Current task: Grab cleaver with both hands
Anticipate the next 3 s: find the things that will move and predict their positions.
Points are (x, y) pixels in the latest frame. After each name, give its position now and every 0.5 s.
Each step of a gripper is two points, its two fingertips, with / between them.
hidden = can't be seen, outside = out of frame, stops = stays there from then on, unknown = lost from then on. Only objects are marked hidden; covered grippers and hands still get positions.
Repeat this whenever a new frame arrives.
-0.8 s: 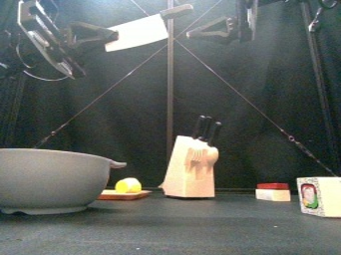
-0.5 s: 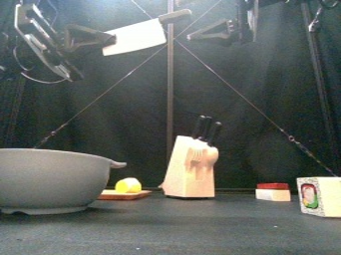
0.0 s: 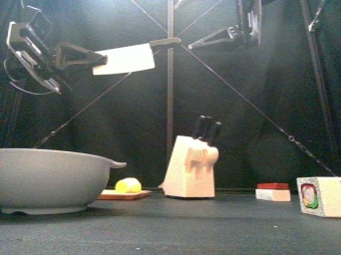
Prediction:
cleaver with black handle: (131, 57) (131, 56) (130, 59) (128, 64) (126, 74) (125, 82) (125, 87)
left gripper: (107, 60)/(106, 58) (107, 60)/(106, 58) (107, 61)/(106, 59) (106, 67)/(104, 65) (104, 75)/(103, 73) (104, 81)/(103, 79) (104, 86)/(103, 84)
right gripper: (189, 47)/(175, 7) (192, 55)/(177, 22) (204, 48)/(184, 22) (194, 62)/(177, 36) (180, 77)/(167, 47) (172, 88)/(163, 65) (166, 91)/(162, 75)

